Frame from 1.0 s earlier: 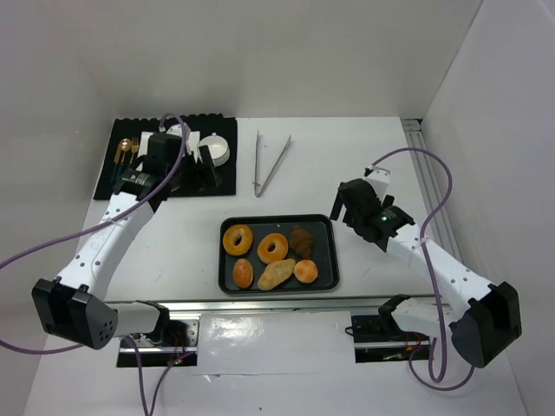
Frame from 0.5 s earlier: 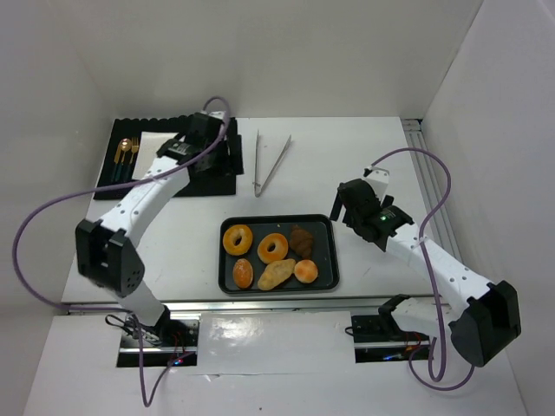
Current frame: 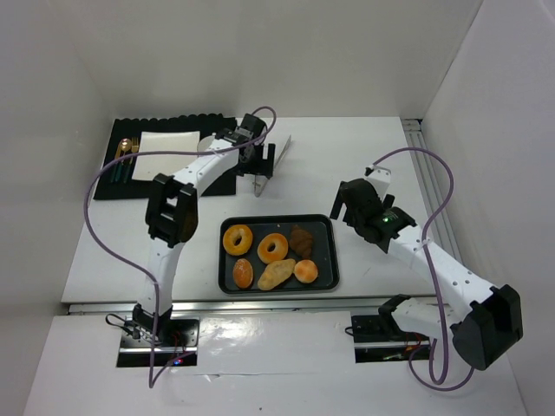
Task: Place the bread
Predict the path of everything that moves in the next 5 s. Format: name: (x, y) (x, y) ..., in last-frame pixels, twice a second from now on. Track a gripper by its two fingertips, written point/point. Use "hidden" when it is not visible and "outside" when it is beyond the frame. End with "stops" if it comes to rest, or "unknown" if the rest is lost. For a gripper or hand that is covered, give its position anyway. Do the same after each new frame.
metal tongs: (268, 165) (268, 165) (269, 155) (256, 134) (257, 206) (252, 238) (245, 249) (250, 256) (238, 236) (192, 166) (162, 149)
orange bagel: (272, 248) (272, 248) (272, 248) (272, 248) (272, 248) (272, 248) (272, 248) (272, 248) (257, 227) (201, 153) (165, 138)
robot's left gripper: (245, 176)/(269, 177) (252, 172)/(275, 175) (264, 169)/(269, 170) (257, 137)/(265, 139) (239, 213)/(256, 219) (238, 236)/(257, 243) (231, 250)/(247, 256) (239, 256)/(255, 262) (249, 248)/(256, 250) (190, 176)/(197, 174) (161, 159)/(166, 156)

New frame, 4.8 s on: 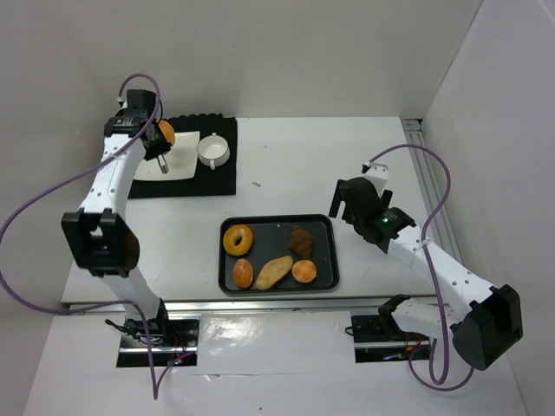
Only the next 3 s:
metal tongs: (162, 149) (162, 148) (163, 143) (224, 151) (271, 166) stops
orange bagel: (163, 134) (167, 144) (168, 149) stops
robot's left gripper: (158, 155)/(164, 152) (159, 162)/(171, 156) (158, 142)/(170, 137) (245, 143)/(257, 143) (256, 167)/(278, 170) (249, 144)/(274, 148) (224, 206)/(248, 210)

